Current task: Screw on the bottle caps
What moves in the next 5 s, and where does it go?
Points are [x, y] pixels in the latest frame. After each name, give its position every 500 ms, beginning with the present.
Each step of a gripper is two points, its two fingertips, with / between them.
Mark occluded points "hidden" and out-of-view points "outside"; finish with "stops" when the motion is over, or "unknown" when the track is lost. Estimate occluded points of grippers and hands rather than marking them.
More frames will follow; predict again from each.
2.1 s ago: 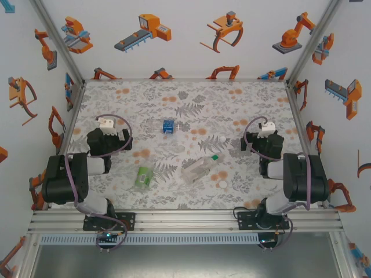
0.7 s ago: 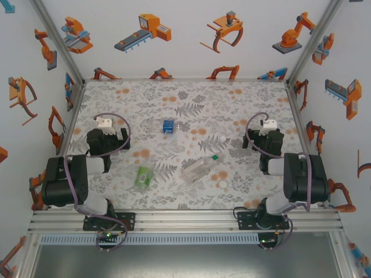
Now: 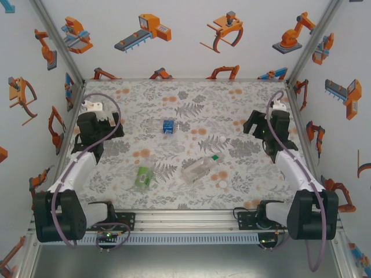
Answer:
clear bottle with green neck label: [201, 168] [201, 168] [201, 168] [201, 168] [201, 168] [201, 165] [200, 153] [198, 136] [194, 122] [192, 124] [191, 124]
robot's left gripper: [99, 120]/[120, 118] [99, 117]/[121, 115] [103, 121]/[124, 120] [101, 121]/[122, 121] [101, 121]/[123, 121] [102, 122]/[123, 120] [122, 113]/[138, 115] [161, 108]/[172, 116] [181, 108]/[185, 122] [190, 114]/[187, 137] [200, 114]/[197, 133]
robot's right gripper: [250, 116]/[265, 120] [236, 128]/[246, 139] [225, 143]/[234, 155] [220, 147]/[227, 157] [217, 153]/[224, 161] [218, 153]/[222, 159] [215, 127]/[220, 133] [203, 100]/[209, 102] [196, 92]/[201, 88] [195, 107]/[195, 96] [197, 107]/[197, 95]

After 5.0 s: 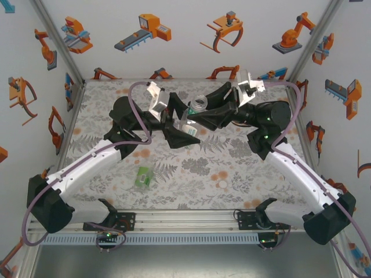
clear bottle with green neck label: [191, 124] [191, 123] [187, 121] [179, 119] [171, 116] [154, 117] [146, 122] stops
robot's left gripper: [200, 114]/[197, 133] [204, 114]/[200, 129] [204, 114]/[201, 128] [196, 112]/[196, 124] [178, 110]/[179, 120] [158, 109]/[163, 118] [151, 116]/[158, 125] stops
robot's right gripper: [197, 107]/[197, 95] [198, 107]/[198, 94] [199, 108]/[199, 92] [203, 108]/[210, 84] [210, 101]/[226, 93] [214, 121]/[229, 122] [215, 141]/[226, 143] [218, 166]/[229, 168] [217, 172]/[228, 174] stops

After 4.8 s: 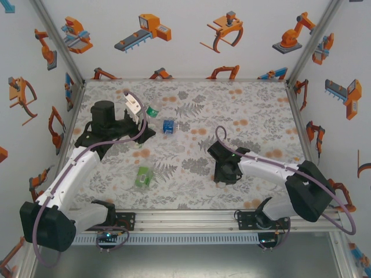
white bottle cap: [221, 184] [213, 172] [203, 162] [199, 159] [198, 159] [198, 159] [198, 159] [198, 159] [197, 160] [197, 161] [200, 162]
robot's right gripper: [218, 173]/[226, 174] [209, 161]/[217, 162] [195, 148]/[203, 147] [193, 150]/[203, 149] [192, 148]/[202, 148] [192, 149]/[202, 148] [192, 150]/[202, 150] [193, 151]/[201, 151] [194, 151]/[198, 151] [195, 151]/[199, 153] [206, 151]/[213, 153]

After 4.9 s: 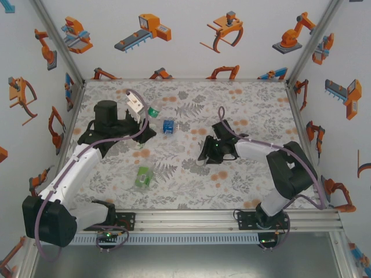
clear bottle with green neck label: [147, 122] [148, 123] [149, 125] [150, 126] [150, 127] [151, 128] [152, 128] [157, 134] [162, 145] [163, 148] [163, 149]
white bottle cap: [201, 162] [200, 162] [199, 162] [199, 162] [198, 163] [198, 162] [197, 156] hidden [194, 139] [190, 142] [188, 144]
robot's left gripper: [150, 117]/[158, 125] [152, 118]/[159, 125] [152, 120]/[159, 127] [152, 120]/[160, 128] [153, 122]/[160, 129] [153, 122]/[161, 129] [155, 122]/[162, 131] [163, 128]/[168, 139] [169, 140]/[170, 154] [170, 142]/[171, 156] [171, 143]/[171, 158]
robot's right gripper: [202, 151]/[209, 154] [199, 148]/[209, 148] [193, 150]/[203, 150] [193, 154]/[202, 153] [193, 154]/[201, 154] [193, 154]/[201, 153] [193, 150]/[201, 149] [190, 131]/[198, 127] [190, 134]/[194, 124] [184, 146]/[185, 134] [182, 145]/[182, 133]

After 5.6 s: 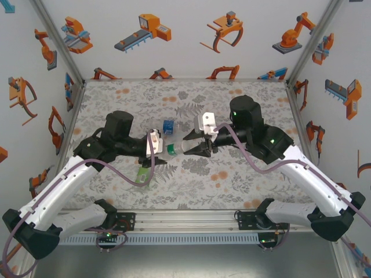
clear bottle with green neck label: [163, 151] [164, 149] [166, 144] [168, 144] [170, 146] [168, 148] [168, 147] [170, 141] [171, 141] [173, 144] [170, 149]
white bottle cap: [187, 146] [185, 142] [186, 135] [188, 136] [190, 138] [189, 142] [189, 141] [189, 131] [191, 130] [193, 134] [191, 142]
robot's left gripper: [172, 146]/[171, 160] [172, 144]/[172, 159] [174, 136]/[175, 149] [178, 136]/[179, 150] [179, 139]/[178, 153] [177, 144]/[176, 159] [177, 144]/[176, 158] [178, 133]/[179, 147] [178, 135]/[179, 148] [181, 138]/[181, 151] [179, 145]/[178, 159]
robot's right gripper: [182, 149]/[180, 137] [180, 142]/[181, 131] [188, 121]/[194, 123] [189, 117]/[200, 121] [189, 136]/[196, 119] [186, 148]/[186, 132] [185, 143]/[185, 132] [191, 119]/[196, 118] [195, 118]/[201, 123] [197, 107]/[209, 106] [190, 136]/[194, 118]

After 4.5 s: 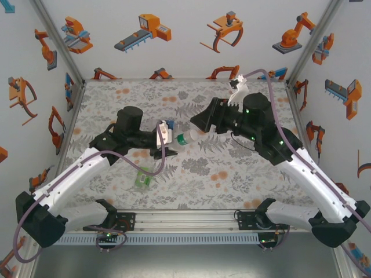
white bottle cap: [193, 134] [191, 142] [191, 140] [191, 141] [191, 141] [191, 141] [189, 133] [190, 131] [193, 128] [192, 130] [192, 131]
robot's left gripper: [181, 138]/[181, 151] [179, 145]/[178, 159] [179, 144]/[178, 158] [179, 144]/[177, 158] [179, 144]/[177, 158] [179, 144]/[178, 158] [178, 138]/[178, 151] [177, 135]/[179, 148] stops
robot's right gripper: [197, 107]/[209, 107] [190, 136]/[194, 117] [187, 140]/[188, 125] [186, 140]/[187, 127] [186, 141]/[186, 128] [186, 139]/[186, 129] [186, 122]/[191, 118] [193, 113]/[198, 117] [197, 109]/[205, 116] [190, 116]/[197, 122] [189, 118]/[194, 123]

